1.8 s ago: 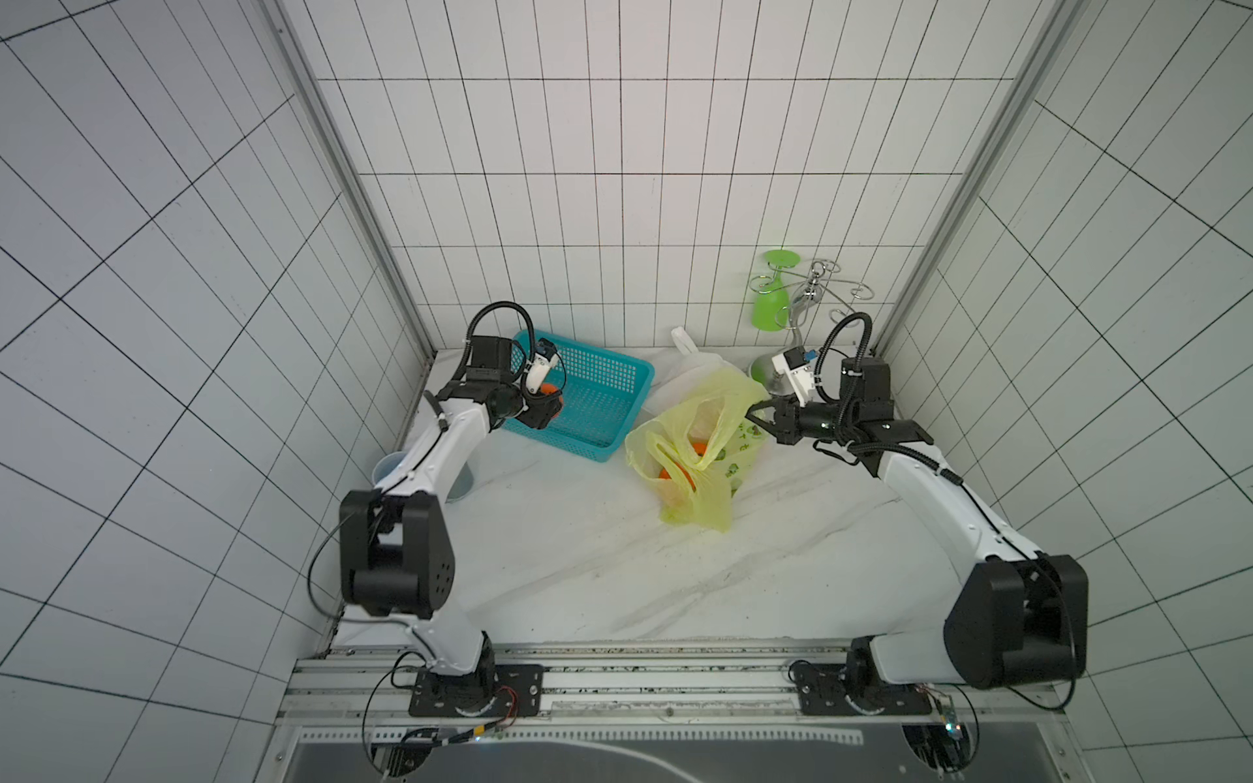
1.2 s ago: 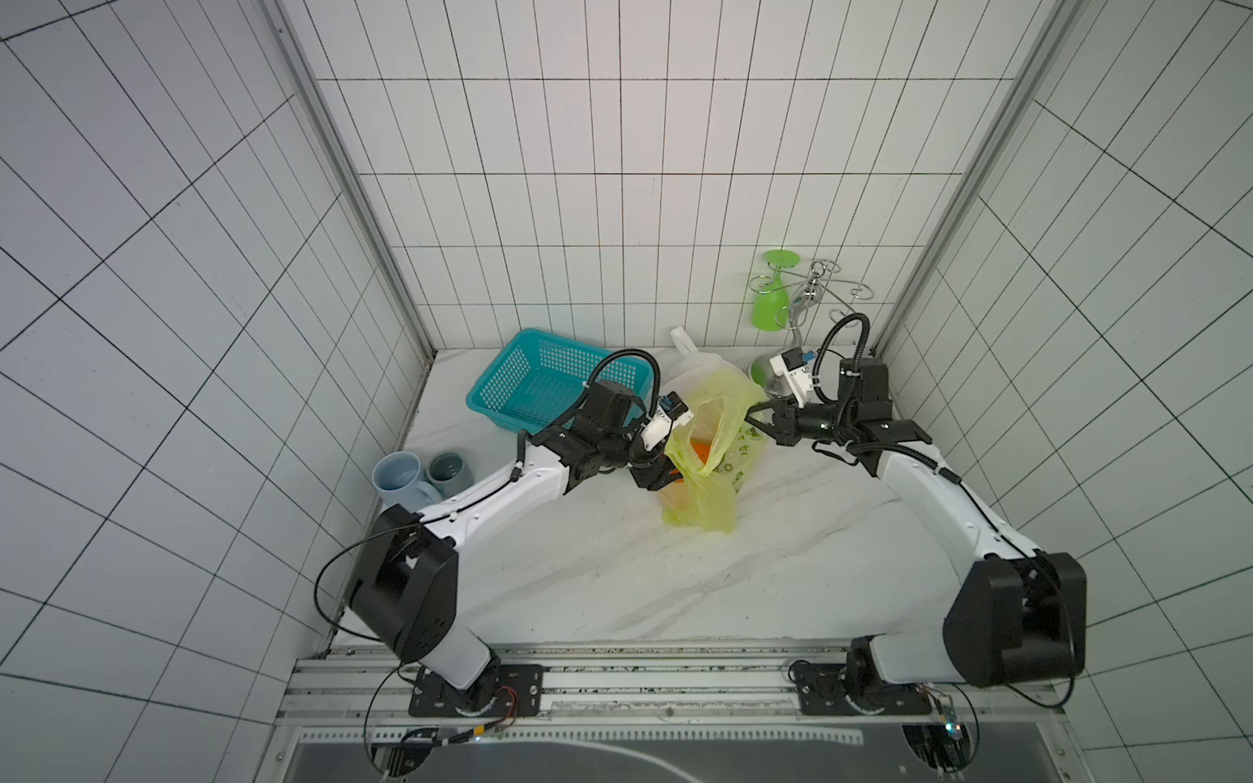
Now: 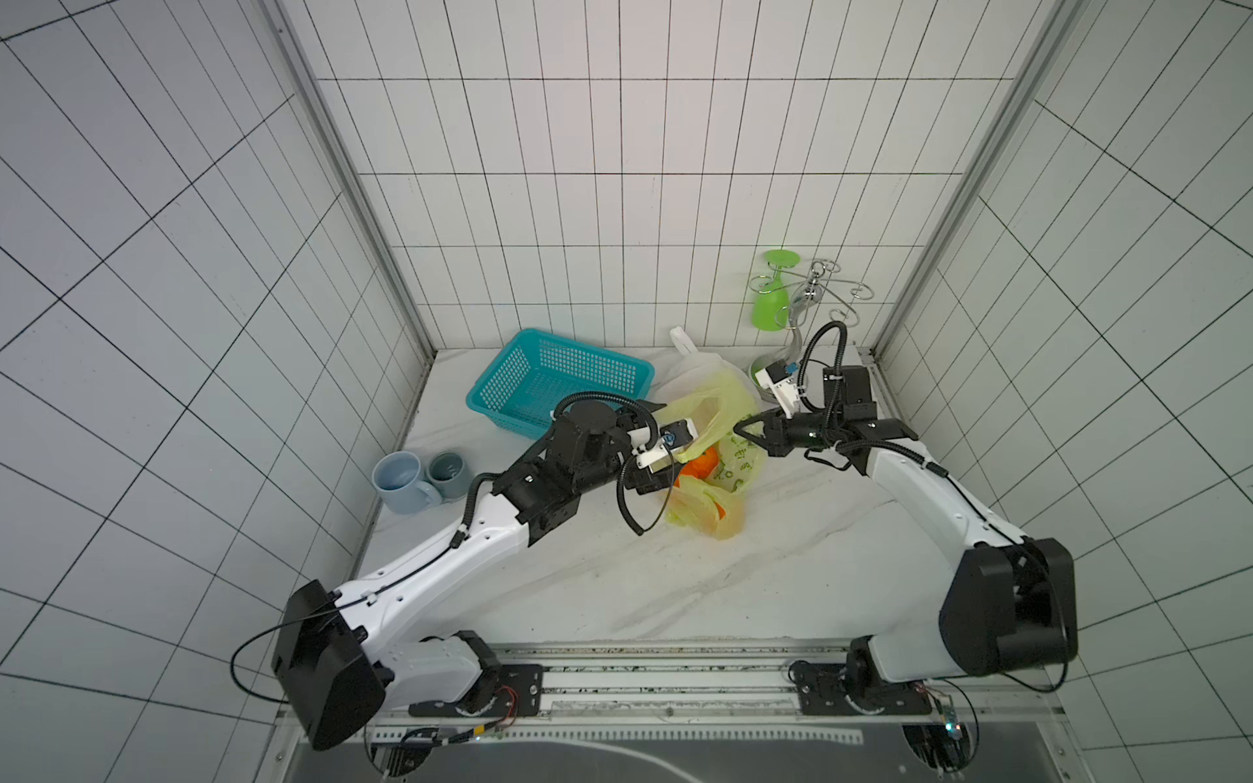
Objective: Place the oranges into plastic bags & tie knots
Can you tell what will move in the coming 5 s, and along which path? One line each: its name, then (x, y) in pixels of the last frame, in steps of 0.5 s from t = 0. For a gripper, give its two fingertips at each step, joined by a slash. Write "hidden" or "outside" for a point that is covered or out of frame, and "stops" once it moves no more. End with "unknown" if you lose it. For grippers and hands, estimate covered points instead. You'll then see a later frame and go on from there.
yellow plastic bag: (709, 448) (710, 448) (706, 449) (701, 451) (699, 452) (701, 454) (701, 453) (699, 444) (695, 442) (691, 449) (677, 456)
orange: (701, 464) (696, 466) (694, 466) (696, 474) (707, 504) (710, 502) (709, 500) (706, 498) (700, 495) (696, 501) (685, 503)
robot's left gripper: (665, 410)/(684, 458) (700, 419)/(705, 432) (675, 414)/(675, 414) (668, 405)/(669, 405) (613, 369)/(613, 369) (615, 411)/(626, 425) (604, 375)/(632, 418) (666, 354)/(676, 365) (673, 368)/(674, 368) stops
robot's right gripper: (735, 428)/(735, 427) (732, 427)/(738, 423) (744, 443)/(760, 400) (687, 480)/(688, 470) (794, 344)/(794, 343) (764, 343)/(764, 342) (745, 377)/(745, 377) (761, 366)/(762, 364) (708, 375)/(737, 330) (667, 437)/(680, 396) (634, 454)/(645, 423)

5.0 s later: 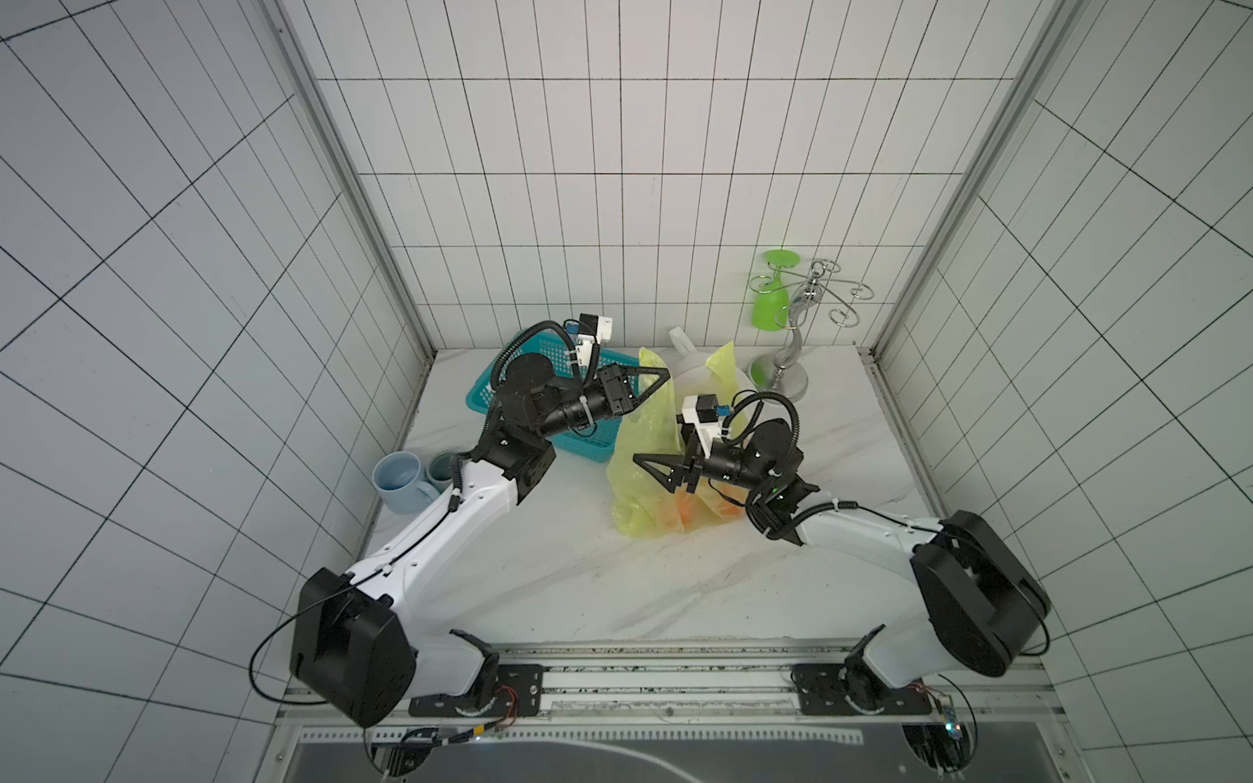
yellow plastic bag: (677, 456) (673, 462) (673, 466) (672, 468) (670, 471) (670, 472) (669, 473) (675, 470) (687, 467) (699, 464) (703, 461)
orange: (685, 503) (673, 509) (675, 513) (680, 498) (685, 484) (687, 478) (685, 477) (686, 474) (695, 470) (703, 467) (707, 465)
robot's right gripper: (634, 454)/(645, 423) (637, 440)/(640, 436) (645, 446)/(645, 446) (665, 465)/(679, 432) (698, 479)/(707, 430) (747, 439)/(756, 392) (693, 444)/(687, 397) (696, 391)/(696, 390) (709, 409)/(710, 408) (704, 434)/(704, 434) (729, 425)/(729, 425)

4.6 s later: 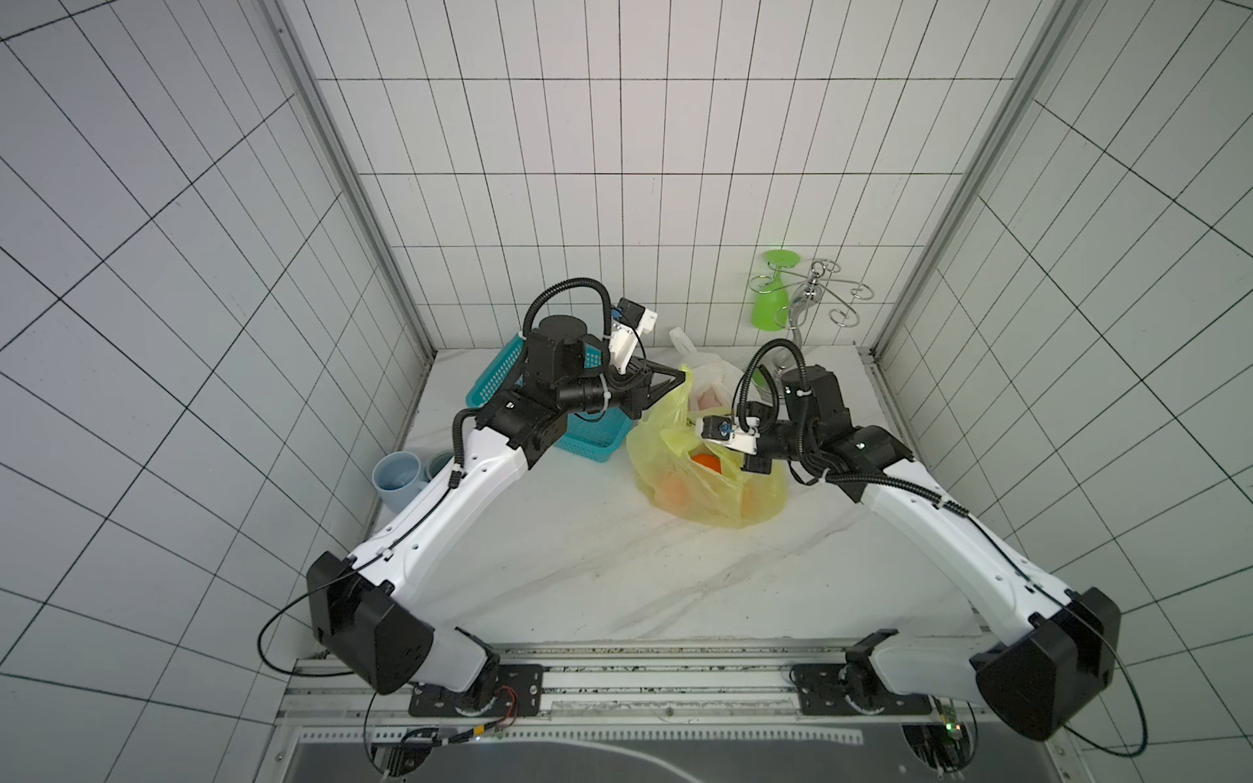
yellow plastic bag: (701, 464) (703, 460) (705, 456) (709, 450) (715, 459) (709, 473) (711, 480) (715, 489) stops
orange: (705, 466) (708, 465) (711, 464) (711, 483) (706, 512) (713, 516) stops
robot's left gripper: (683, 377)/(684, 377) (649, 359)/(671, 386) (665, 383)/(679, 427) (663, 405)/(663, 406) (653, 419)/(653, 419) (648, 410)/(655, 422) (667, 411)/(667, 411) (673, 420)/(674, 421) (674, 421)/(680, 435) (669, 423)/(677, 452) (686, 425)/(695, 459)
robot's right gripper: (707, 435)/(707, 435) (733, 424)/(733, 423) (737, 420)/(737, 419) (760, 401)/(760, 400) (789, 384)/(789, 384) (760, 406)/(760, 406) (729, 438)/(729, 437) (720, 451)/(721, 451) stops

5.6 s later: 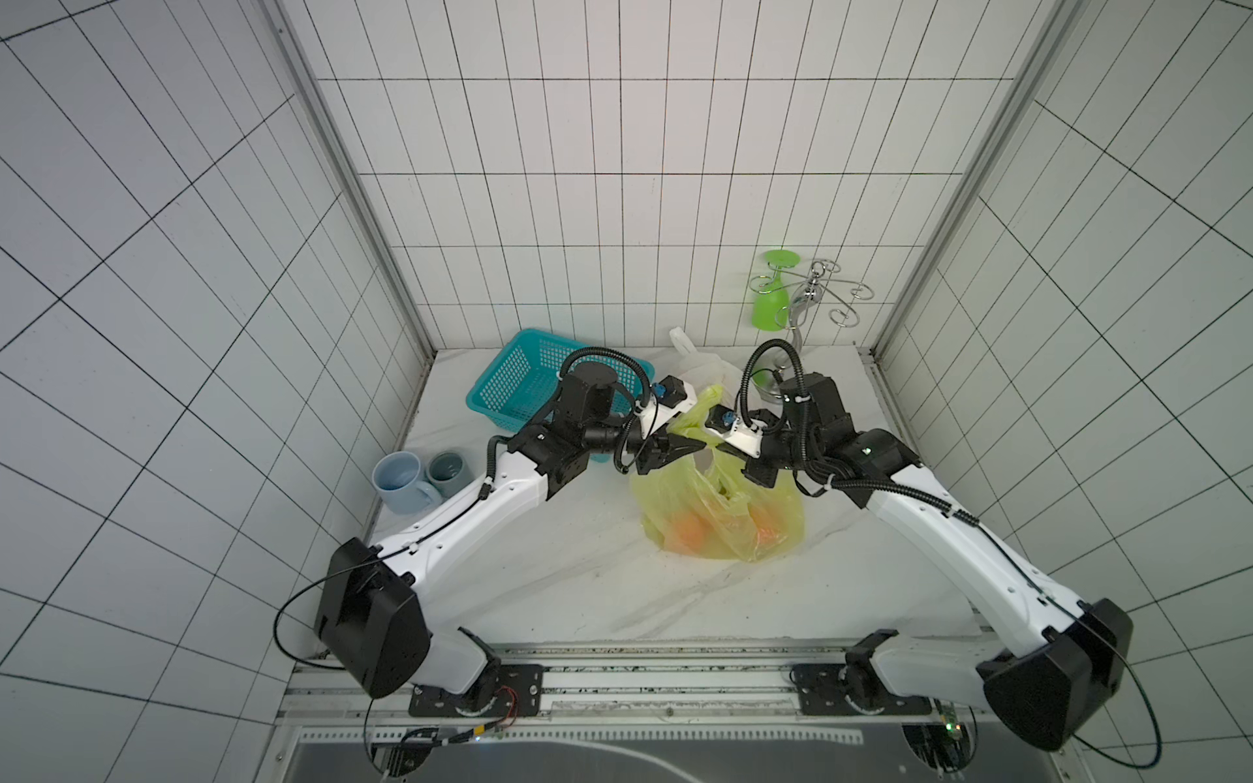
robot's left gripper: (699, 426)/(704, 445) (704, 448)/(704, 448) (705, 458)/(705, 458) (704, 450)/(704, 459) (702, 437)/(704, 448) (705, 436)/(705, 436) (706, 445)/(706, 445) (703, 453)/(704, 458) (704, 449)/(705, 459) (706, 444)/(709, 456) (712, 442)/(716, 454)
robot's right gripper: (717, 447)/(717, 447) (738, 441)/(749, 416) (711, 431)/(712, 401) (707, 415)/(707, 414) (716, 413)/(716, 413) (732, 421)/(732, 420) (721, 464)/(721, 463) (726, 455)/(726, 455) (726, 460)/(726, 460) (725, 466)/(725, 465) (716, 468)/(716, 468)

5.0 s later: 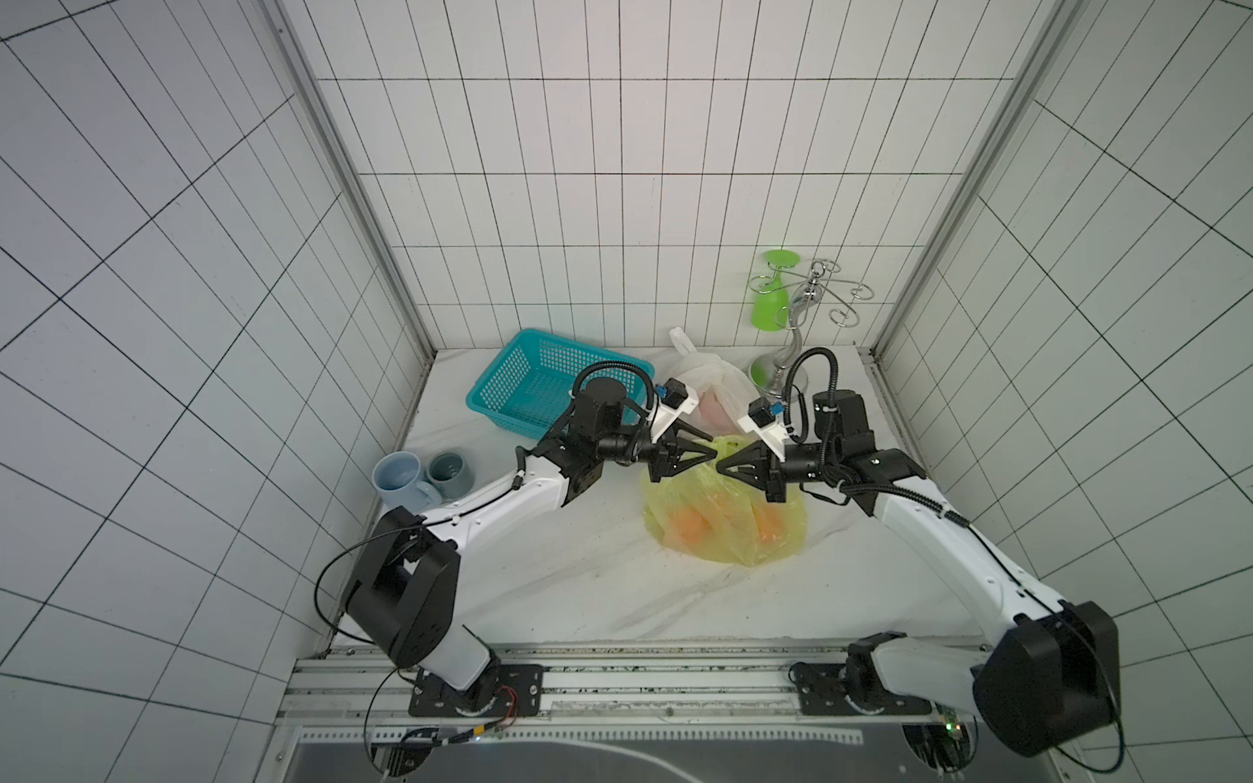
orange: (720, 515) (720, 515) (720, 515) (720, 517) (720, 517) (720, 517) (720, 517) (720, 517) (719, 505) (715, 482) (717, 484)
robot's right gripper: (716, 468)/(716, 468) (715, 465)/(715, 465) (737, 469)/(742, 445) (731, 458)/(736, 419) (719, 476)/(715, 443) (722, 469)/(719, 438) (721, 464)/(719, 431) (715, 470)/(713, 448) (719, 434)/(719, 434) (720, 422)/(720, 422) (719, 417)/(719, 416)

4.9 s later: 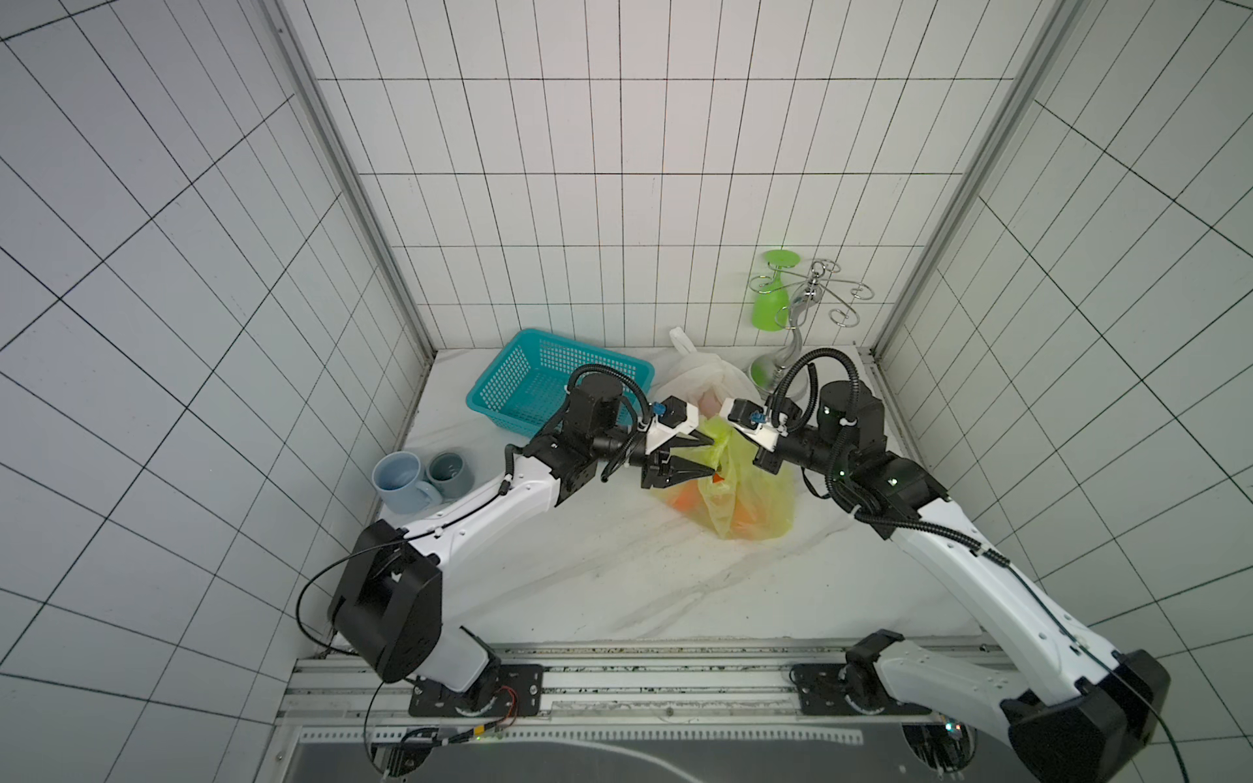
yellow plastic bag: (726, 484) (725, 490) (716, 496) (710, 514) (707, 521) stops
orange: (717, 482) (717, 496) (715, 511) (709, 529) (703, 537) stops
robot's left gripper: (712, 445)/(713, 471) (726, 481)/(726, 508) (680, 449)/(684, 477) (710, 503)/(709, 530) (695, 482)/(696, 513) (695, 473)/(698, 498) (686, 463)/(693, 491) (683, 462)/(687, 488) (703, 468)/(706, 489) (701, 478)/(702, 485) (696, 480)/(697, 485)
robot's right gripper: (721, 417)/(721, 416) (710, 427)/(710, 427) (716, 440)/(716, 439) (713, 454)/(713, 454) (713, 468)/(713, 468) stops

